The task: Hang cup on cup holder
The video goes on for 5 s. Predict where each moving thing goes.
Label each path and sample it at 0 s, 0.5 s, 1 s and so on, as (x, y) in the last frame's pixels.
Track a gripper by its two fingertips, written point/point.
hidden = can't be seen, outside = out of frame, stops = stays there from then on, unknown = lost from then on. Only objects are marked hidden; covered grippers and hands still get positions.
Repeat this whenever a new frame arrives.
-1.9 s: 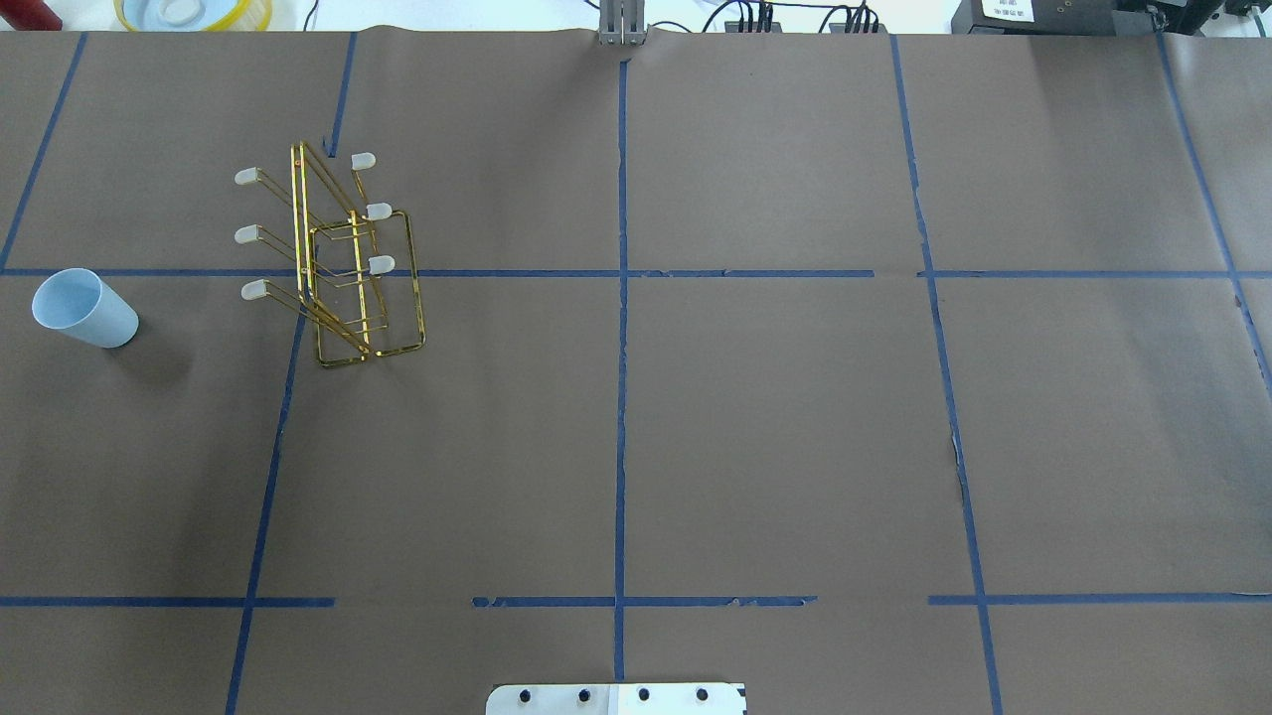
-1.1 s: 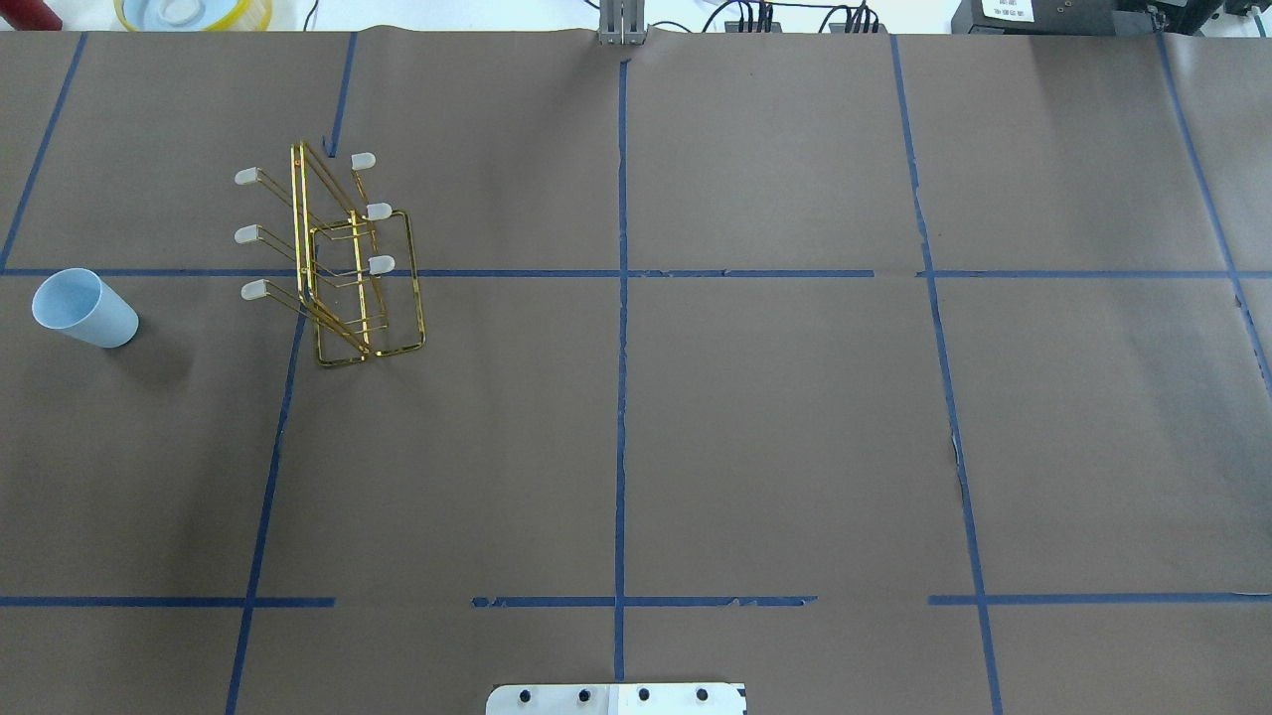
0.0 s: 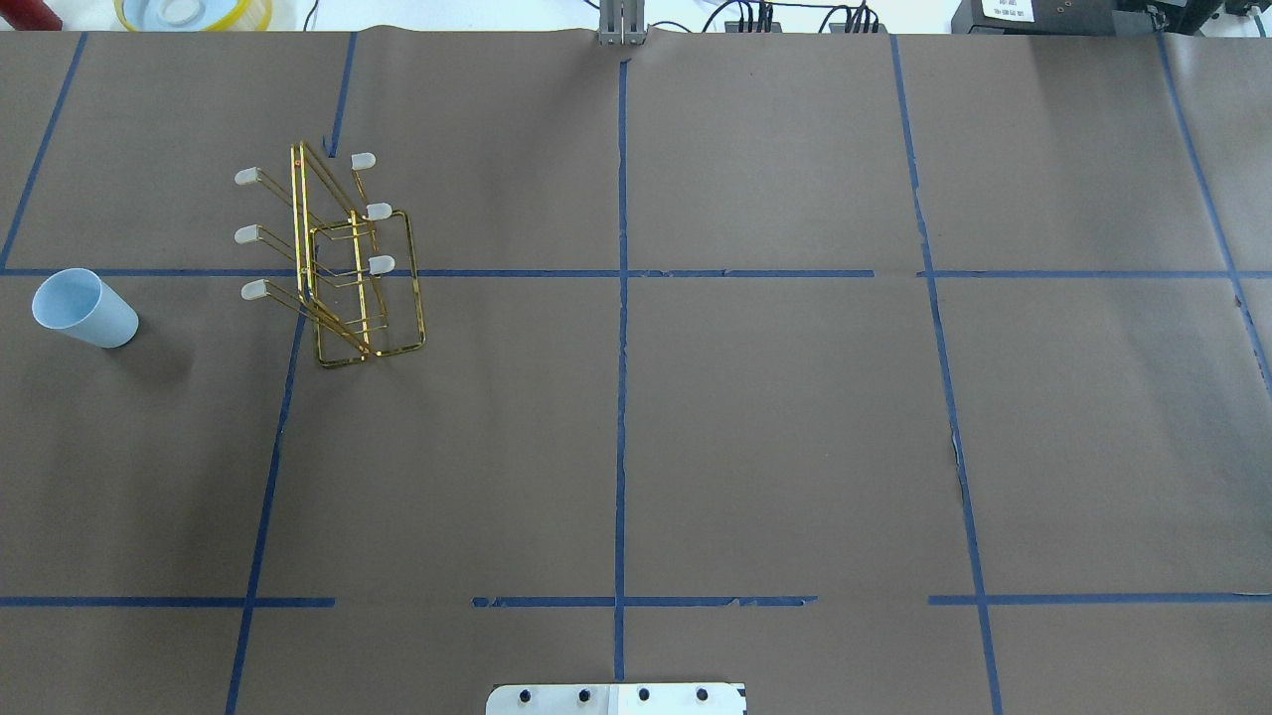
robot's left gripper: outside outside outside outside/(18, 200) outside/(29, 230) outside/(19, 252) outside/(65, 303) outside/(73, 322) (16, 342)/(95, 333) (34, 350)/(112, 343) (47, 352)/(123, 345)

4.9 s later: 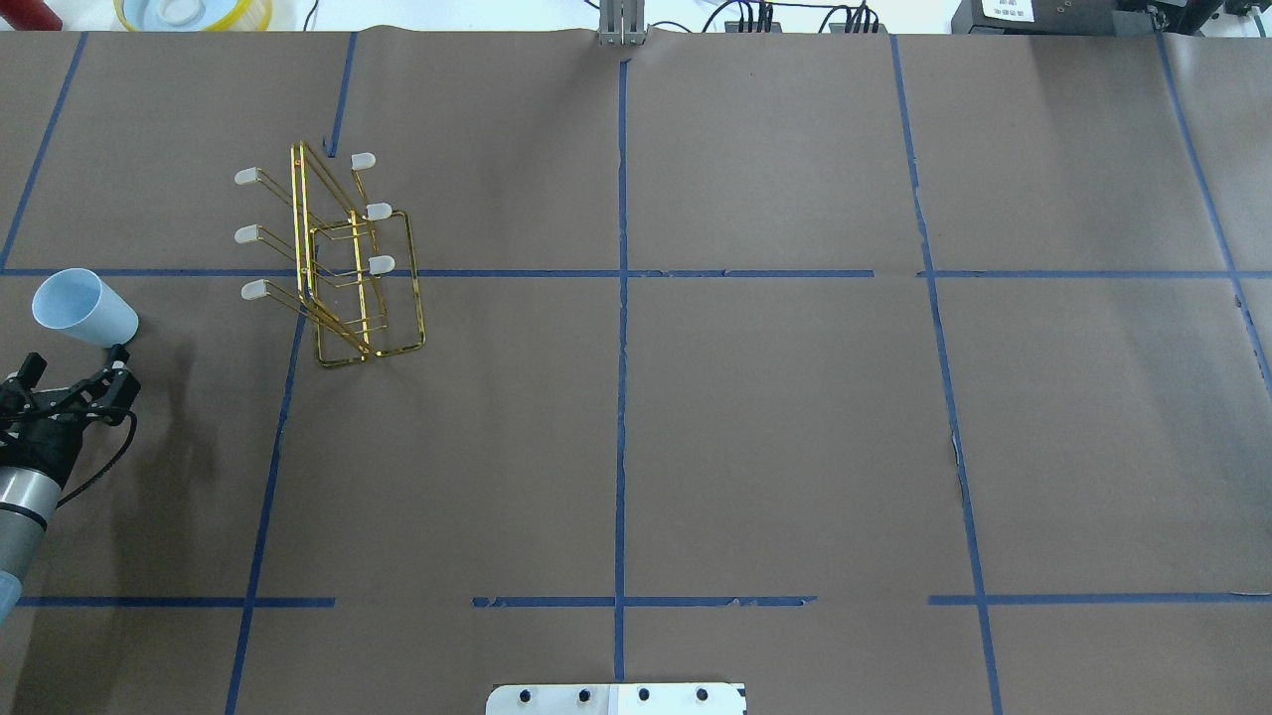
light blue cup: (85, 308) (85, 308) (86, 306) (87, 304) (85, 302) (83, 302) (90, 300) (93, 284) (81, 259) (56, 221) (28, 183)
robot's left gripper: (44, 355)/(121, 348) (40, 325)/(118, 317) (46, 301)/(124, 293) (57, 296)/(134, 288) (62, 297)/(138, 288) (64, 302)/(138, 294) (78, 303)/(145, 295) (90, 286)/(143, 280) (79, 255)/(140, 259) (39, 211)/(112, 231) outside/(47, 182)

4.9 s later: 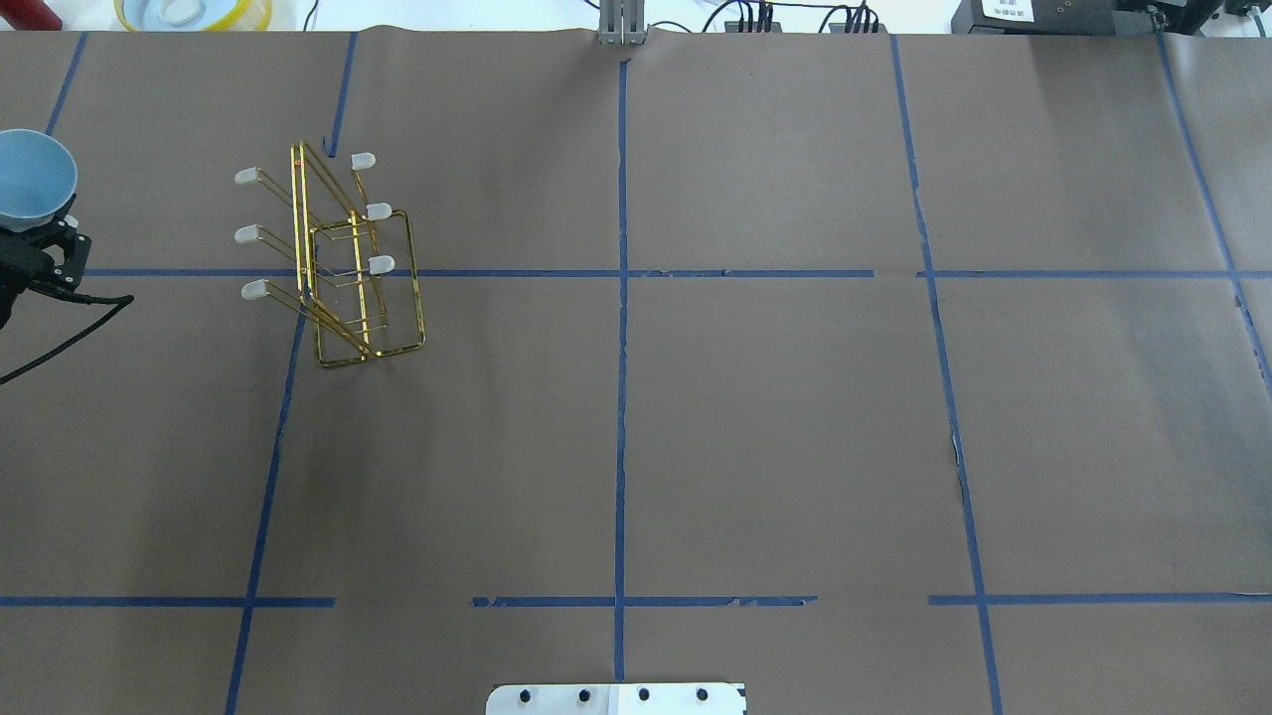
light blue cup: (28, 183) hidden hidden hidden (19, 206) (68, 221) (117, 230) (153, 248) (189, 265) (206, 271) (221, 276)
robot's left gripper: outside/(67, 196) outside outside outside (13, 171)/outside (73, 190)/(39, 216) (145, 205)/(109, 228) (188, 224)/(152, 245) (204, 237)/(167, 257) (229, 244)/(191, 263) (241, 250)/(203, 268)

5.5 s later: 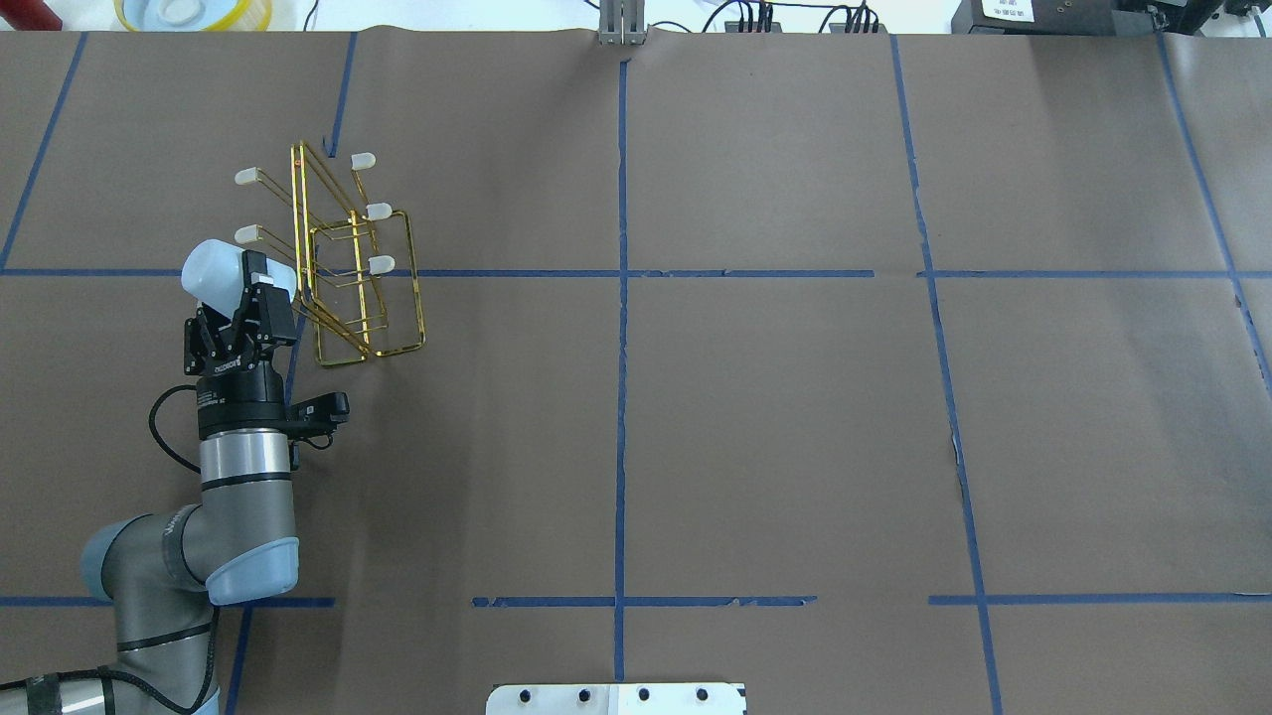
light blue cup: (238, 282) (256, 296) (268, 308) stops
robot's left gripper: (252, 254)/(214, 272) (260, 255)/(221, 274) (265, 257)/(216, 282) (220, 246)/(175, 273) (116, 228)/(86, 262) (66, 212)/(92, 256) (78, 222)/(167, 274) (153, 257)/(245, 304) (231, 283)/(298, 324) (140, 203)/(202, 249) outside/(1, 211)

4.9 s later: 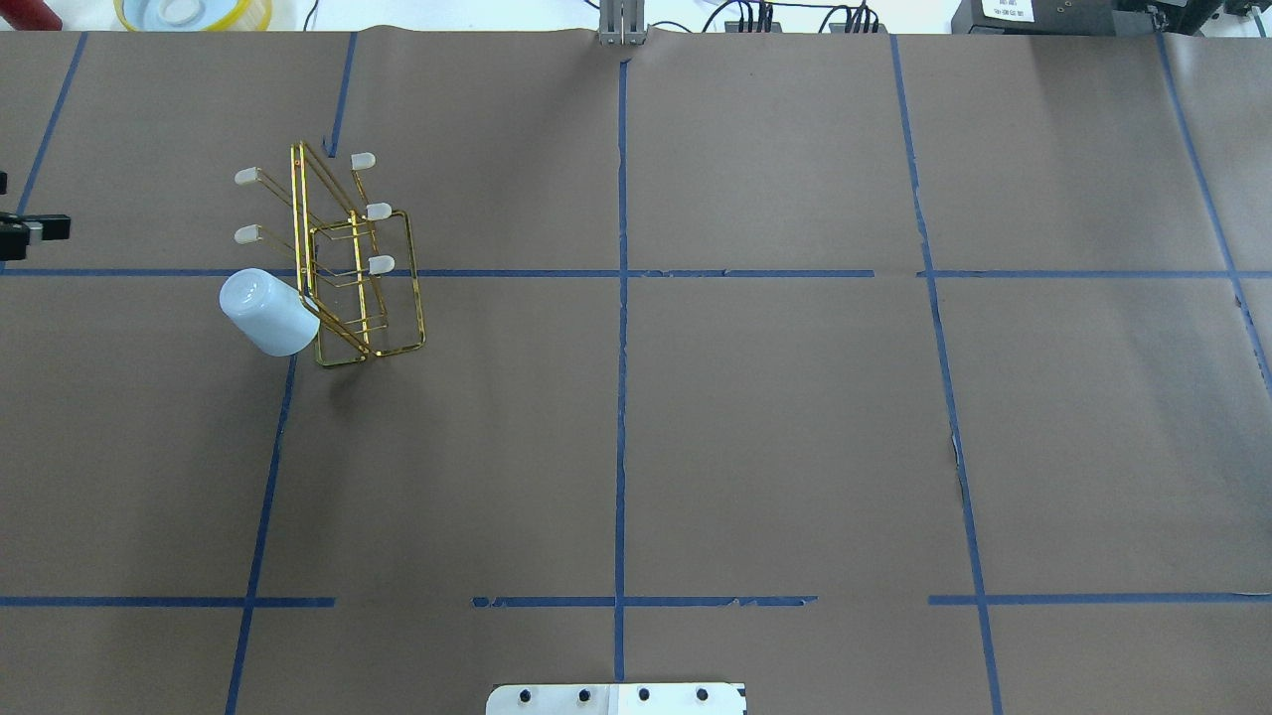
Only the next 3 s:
robot's left gripper: (5, 182)/(64, 224) outside outside outside outside outside outside

